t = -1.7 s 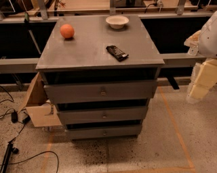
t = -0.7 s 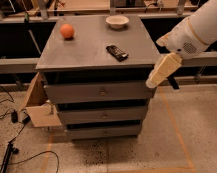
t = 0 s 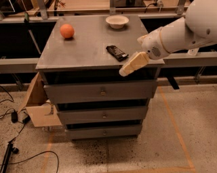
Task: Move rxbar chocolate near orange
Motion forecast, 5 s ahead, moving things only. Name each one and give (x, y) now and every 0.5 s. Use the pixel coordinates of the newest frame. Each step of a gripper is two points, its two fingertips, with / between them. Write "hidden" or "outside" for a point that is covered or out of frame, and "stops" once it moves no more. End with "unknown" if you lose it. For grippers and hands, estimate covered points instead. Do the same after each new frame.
robot gripper with cream fingers: (122, 73)/(139, 40) (119, 69)/(137, 43) (118, 65)/(138, 43) (118, 62)/(140, 42) (116, 62)/(138, 43) (114, 64)/(135, 47) (112, 65)/(132, 47) (111, 64)/(130, 47) (111, 64)/(129, 48) stops

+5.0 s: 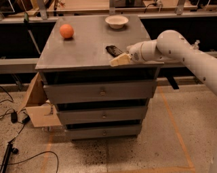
robot gripper with cream fingers: (111, 64)/(127, 48) (111, 64)/(127, 48) (111, 64)/(127, 48) (111, 64)/(127, 48) (111, 61)/(126, 46) (110, 57)/(127, 42) (108, 54)/(130, 35) (107, 52)/(132, 32) (108, 54)/(134, 35) (110, 56)/(135, 39) (111, 58)/(133, 42)

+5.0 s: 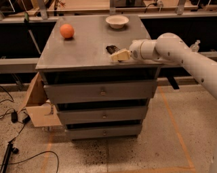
black rxbar chocolate bar: (117, 53) (117, 53) (116, 52) (116, 52) (115, 52) (115, 52) (115, 52) (115, 50) (115, 45) (109, 29) (102, 23)
robot gripper with cream fingers: (111, 58)/(133, 42) (112, 58)/(127, 45) (112, 57)/(122, 47) (113, 55)/(119, 48) (113, 55)/(119, 49) (113, 55)/(119, 49) (113, 55)/(119, 49) (113, 54)/(119, 47) (113, 48)/(119, 42) (108, 33)/(114, 26) (101, 26)/(106, 19)

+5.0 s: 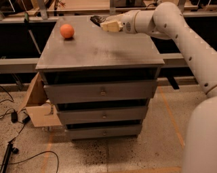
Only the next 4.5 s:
black rxbar chocolate bar: (102, 23) (96, 26) (89, 29) (84, 32) (82, 34) (81, 35) (83, 39) (86, 42) stops
robot gripper with cream fingers: (101, 26)/(106, 19) (95, 29)/(100, 22) (88, 32)/(94, 25) (83, 35)/(89, 28) (81, 36)/(87, 29) (80, 38)/(85, 30) (78, 38)/(87, 28) (77, 40)/(93, 24) (89, 32)/(113, 14) (100, 23)/(129, 4)

